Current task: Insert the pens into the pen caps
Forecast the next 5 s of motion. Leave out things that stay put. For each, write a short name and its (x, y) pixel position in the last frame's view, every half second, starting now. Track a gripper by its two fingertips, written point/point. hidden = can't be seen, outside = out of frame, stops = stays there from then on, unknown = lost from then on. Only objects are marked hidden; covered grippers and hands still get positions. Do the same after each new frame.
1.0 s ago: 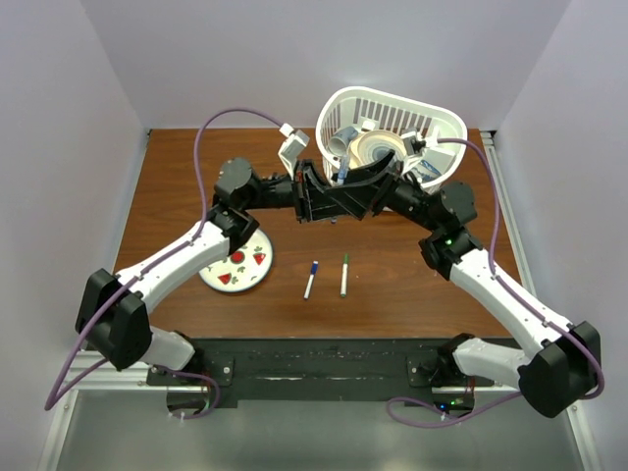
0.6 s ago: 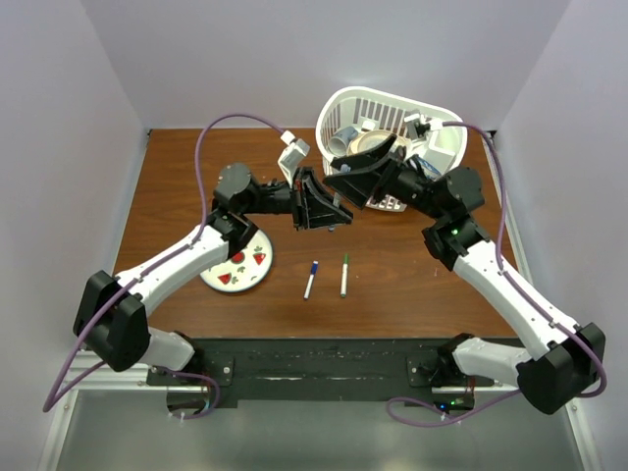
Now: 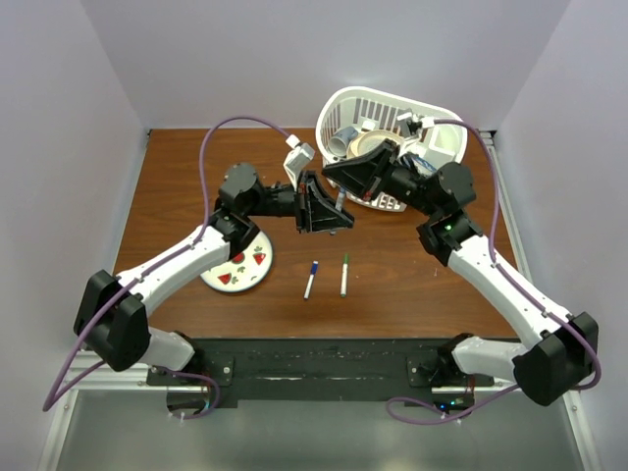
grey-blue pen with cap: (339, 203) (344, 207) (346, 205) (348, 196) (340, 192) (333, 184) (328, 173) (323, 168) (319, 170) (322, 188) (319, 185)
robot's left gripper: (353, 219)/(353, 221) (355, 222)/(355, 223) (355, 218)/(356, 220) (359, 207)/(359, 209) (348, 202)/(347, 204) (342, 193)/(341, 195) (338, 183)/(337, 185) (333, 182)/(331, 185) (331, 183)/(329, 186) (330, 204)/(329, 206) (333, 189)/(333, 192)
robot's right gripper: (323, 171)/(323, 170) (329, 178)/(330, 177) (333, 176)/(335, 175) (335, 166)/(336, 165) (330, 168)/(332, 167) (323, 160)/(324, 159) (316, 149)/(317, 148) (308, 151)/(311, 149) (300, 148)/(303, 147) (300, 168)/(303, 167) (304, 192)/(319, 186)

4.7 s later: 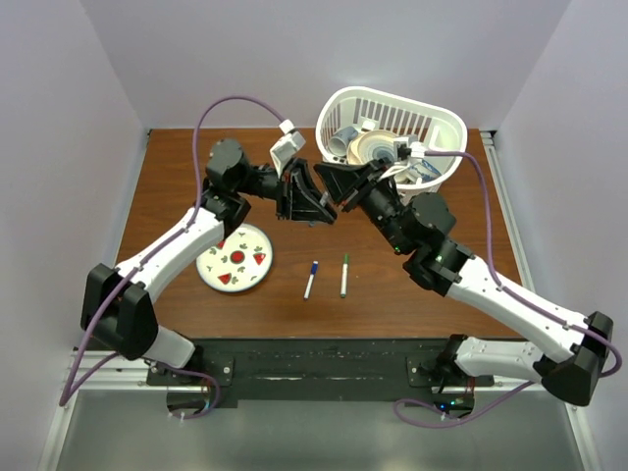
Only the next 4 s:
grey-blue pen with cap: (325, 198) (316, 176) (302, 218) (295, 255) (295, 267) (299, 274) stops
robot's left gripper: (335, 213)/(334, 215) (330, 188)/(330, 190) (302, 228)/(304, 228) (299, 276)/(301, 276) (297, 278)/(300, 278) (289, 283)/(298, 283) (289, 221)/(318, 230) (271, 205)/(299, 222) (273, 212)/(300, 229)
robot's right gripper: (309, 174)/(312, 173) (316, 211)/(334, 202) (331, 235)/(357, 223) (326, 242)/(353, 230) (327, 242)/(355, 230) (334, 242)/(361, 229) (338, 248)/(368, 236) (356, 243)/(391, 240) (360, 243)/(395, 241)

